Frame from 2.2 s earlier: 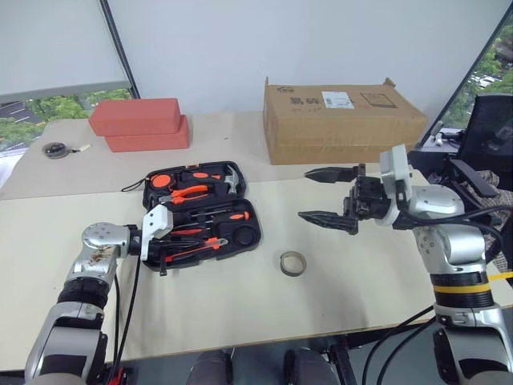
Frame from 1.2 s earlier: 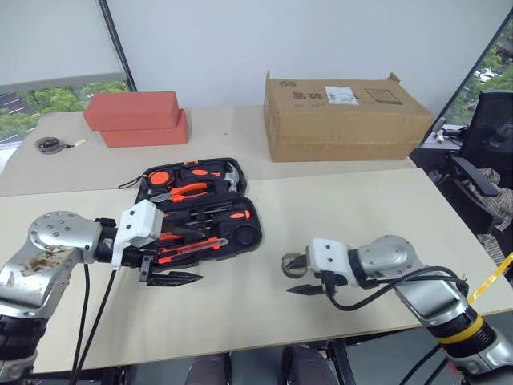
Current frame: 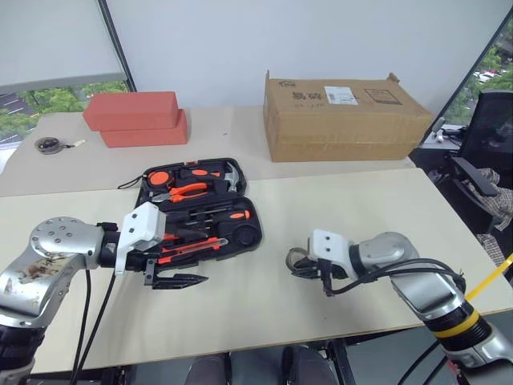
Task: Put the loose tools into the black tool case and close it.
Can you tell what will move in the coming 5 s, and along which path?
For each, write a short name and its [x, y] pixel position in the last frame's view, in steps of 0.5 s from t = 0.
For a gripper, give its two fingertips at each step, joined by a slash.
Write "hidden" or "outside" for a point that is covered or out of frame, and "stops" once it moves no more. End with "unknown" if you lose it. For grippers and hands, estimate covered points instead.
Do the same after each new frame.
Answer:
roll of tape: [298, 260] [276, 240] [250, 230] [248, 232] [243, 234] [238, 235] [237, 236] [234, 237] [237, 238] [255, 247] [266, 253]
black tool case: [199, 215] [199, 215] [199, 215] [199, 215] [195, 216] [192, 216] [190, 217] [186, 218] [189, 218] [206, 222] [218, 225]
left gripper: [208, 234]/[208, 278] [196, 234]/[200, 275] [177, 229]/[186, 269] [177, 229]/[186, 269] [160, 216]/[175, 248] [143, 203]/[165, 228] [102, 199]/[129, 203] [114, 200]/[133, 198] [141, 197]/[146, 199] [158, 200]/[161, 203] [168, 202]/[170, 205]
right gripper: [293, 265]/[291, 274] [272, 246]/[270, 252] [244, 228]/[241, 242] [248, 198]/[243, 233] [252, 193]/[248, 215] [257, 188]/[252, 197] [240, 184]/[239, 186] [223, 186]/[223, 190] [226, 187]/[225, 191] [245, 190]/[244, 194] [258, 193]/[257, 197]

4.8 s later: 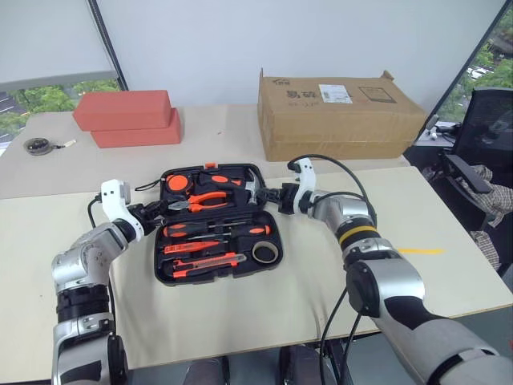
roll of tape: [265, 253] [267, 253] [270, 253] [278, 253] [282, 253] [279, 252] [277, 252] hidden hidden hidden hidden
black tool case: [216, 225] [218, 225] [219, 224] [223, 222] [226, 222] [227, 221] [228, 221] [226, 220] [225, 215] stops
left gripper: [168, 202]/[170, 205] [167, 202]/[170, 205] [163, 205]/[167, 208] [161, 207]/[165, 210] [161, 208]/[166, 212] [161, 204]/[167, 210] [161, 200]/[168, 208] [175, 199]/[186, 211] [193, 191]/[209, 211] [217, 190]/[231, 211] [224, 198]/[237, 214]
right gripper: [256, 192]/[256, 196] [258, 191]/[258, 195] [261, 187]/[260, 190] [267, 183]/[266, 187] [273, 184]/[273, 188] [280, 189]/[279, 194] [286, 194]/[285, 200] [284, 201]/[277, 213] [277, 205]/[266, 224] [275, 224]/[263, 245] [261, 238]/[246, 248]

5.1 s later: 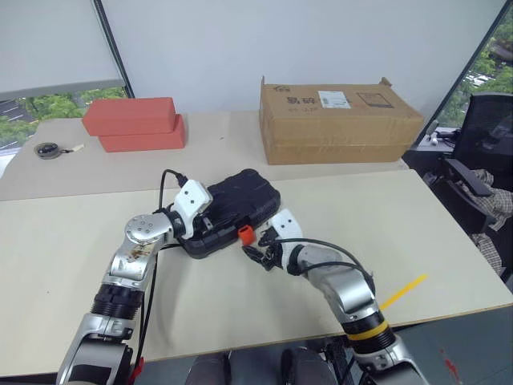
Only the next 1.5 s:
right gripper: [258, 241]/[241, 247] [252, 236]/[241, 243] [252, 236]/[248, 242] [253, 238]/[256, 246]

